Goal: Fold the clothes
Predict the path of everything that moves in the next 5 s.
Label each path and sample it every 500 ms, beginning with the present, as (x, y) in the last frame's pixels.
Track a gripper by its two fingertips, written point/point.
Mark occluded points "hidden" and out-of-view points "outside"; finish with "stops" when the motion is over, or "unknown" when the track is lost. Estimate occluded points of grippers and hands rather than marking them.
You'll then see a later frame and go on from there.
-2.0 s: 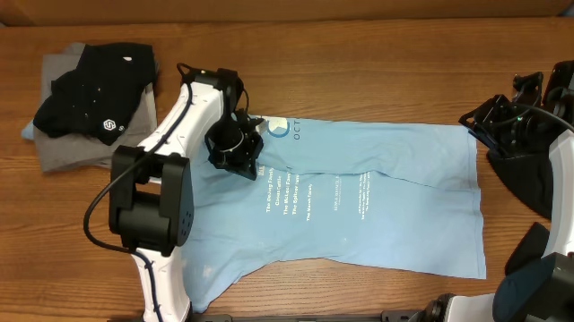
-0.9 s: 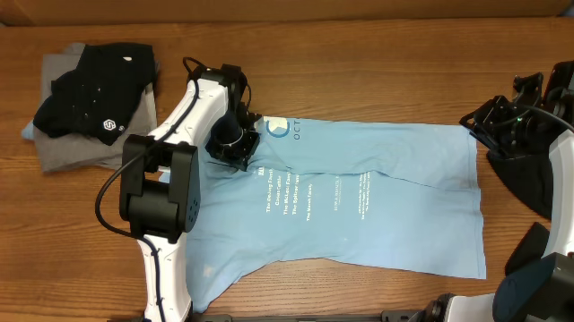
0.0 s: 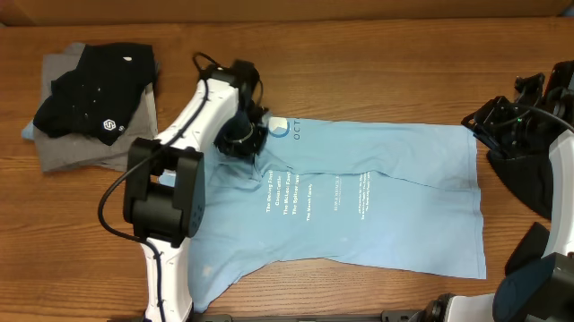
robot's left gripper: (250, 157)/(252, 157) (269, 156)/(270, 157) (271, 179)/(272, 179) (277, 192)/(285, 193) (214, 166)/(240, 167) (227, 176)/(229, 176) (216, 194)/(217, 194) (203, 193)/(217, 194) (217, 141)/(230, 142) (196, 149)/(196, 149) (190, 120)/(210, 122)

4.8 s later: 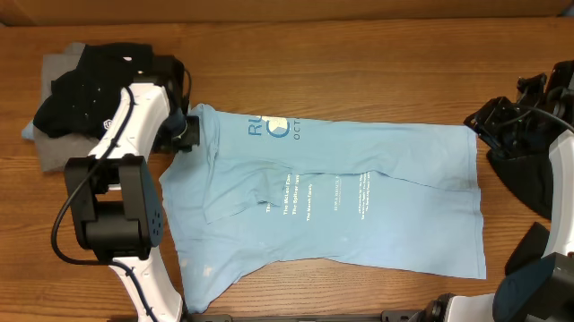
robot's left gripper: (179, 147)/(188, 147) (208, 114)/(224, 118) (204, 119)/(225, 125) (211, 130)/(220, 133) (195, 131)/(195, 131) (161, 136)/(180, 135) (189, 99)/(206, 103) (179, 99)/(201, 104) (178, 99)/(204, 105) (186, 109)/(209, 116) (195, 109)/(196, 109)
robot's right gripper: (464, 123)/(478, 135) (465, 119)/(480, 131) (465, 120)/(480, 131) (465, 120)/(480, 132) (464, 121)/(479, 133) (464, 122)/(479, 133) (467, 109)/(481, 119) (446, 116)/(448, 117) (452, 130)/(453, 130) (460, 131)/(461, 132) (460, 131)/(461, 133)

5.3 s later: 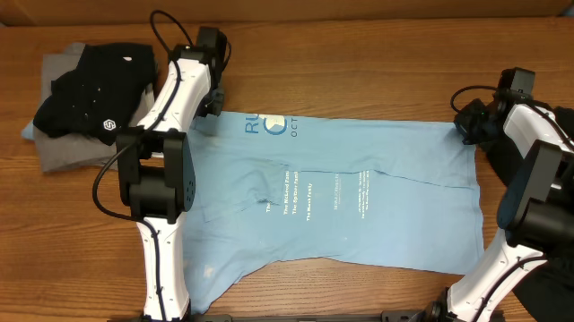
robot's left gripper: (193, 108)/(193, 108) (170, 107)/(174, 108) (182, 99)/(200, 101) (187, 100)/(203, 105) (191, 105)/(192, 105) (167, 112)/(174, 112) (158, 111)/(173, 109) (158, 99)/(181, 97) (163, 104)/(163, 104) (140, 89)/(156, 87) (161, 80)/(188, 79)

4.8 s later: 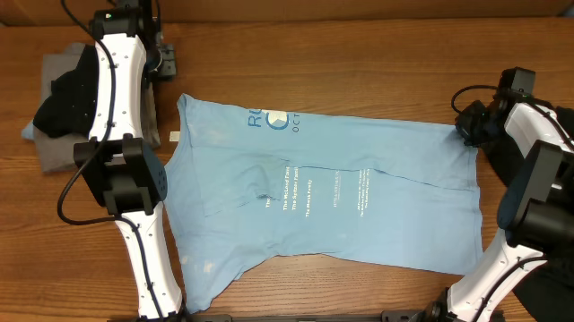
light blue t-shirt: (315, 191) (315, 191) (315, 191) (315, 191) (315, 191) (315, 191) (315, 191) (319, 175) (320, 168) stops
robot's left gripper: (156, 78)/(167, 77) (182, 102)/(194, 102) (172, 111)/(193, 110) (151, 75)/(177, 74) (148, 77)/(165, 76) (198, 102)/(211, 103) (204, 125)/(211, 125) (204, 107)/(216, 106) (195, 98)/(216, 96) (157, 70)/(176, 69) (144, 117)/(161, 117)
robot's right gripper: (459, 133)/(463, 137) (459, 134)/(464, 138) (459, 134)/(464, 139) (463, 145)/(468, 149) (486, 121)/(498, 132) (466, 142)/(471, 147) (454, 151)/(454, 151) (450, 109)/(450, 109) (442, 101)/(447, 108) (483, 72)/(492, 80) (480, 104)/(494, 114)

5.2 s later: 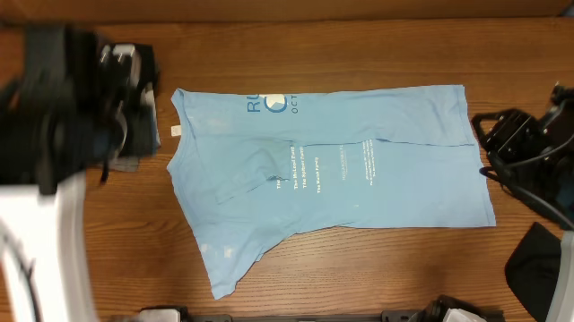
light blue t-shirt: (318, 168) (318, 168) (318, 168) (318, 168) (318, 168) (323, 164) (326, 161) (326, 161) (324, 164) (321, 159) (318, 152)
robot's left gripper: (126, 149)/(153, 148) (174, 213)/(199, 209) (204, 258)/(225, 249) (209, 278)/(224, 270) (218, 277)/(221, 276) (217, 259)/(218, 259) (198, 218)/(198, 217) (194, 219)/(194, 219) (186, 228)/(186, 228) (156, 215)/(156, 215) (176, 139)/(176, 139)
robot's right gripper: (469, 128)/(485, 143) (455, 158)/(473, 178) (475, 178)/(491, 204) (480, 175)/(496, 201) (481, 173)/(497, 199) (481, 174)/(497, 200) (458, 206)/(471, 227) (467, 212)/(475, 228) (471, 231)/(471, 231) (492, 217)/(492, 217) (489, 165)/(489, 165)

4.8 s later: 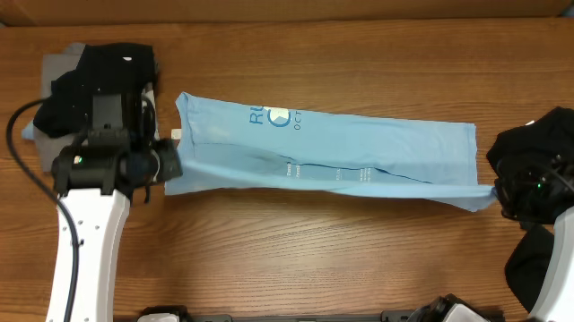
robot's left gripper: (165, 162)/(165, 162) (188, 103)/(188, 103) (195, 107)/(214, 104) (232, 134)/(251, 134) (249, 142)/(250, 142) (240, 145)/(253, 145) (249, 146)/(251, 146) (248, 138)/(248, 138) (260, 146)/(261, 146) (263, 150)/(273, 150) (225, 135)/(236, 134)
robot's right gripper: (494, 188)/(494, 188) (470, 136)/(470, 136) (466, 121)/(474, 139) (451, 149)/(460, 167) (450, 152)/(460, 170) (451, 153)/(462, 171) (451, 154)/(463, 172) (451, 154)/(463, 172) (451, 155)/(462, 172) (454, 154)/(467, 173) (466, 149)/(484, 167)

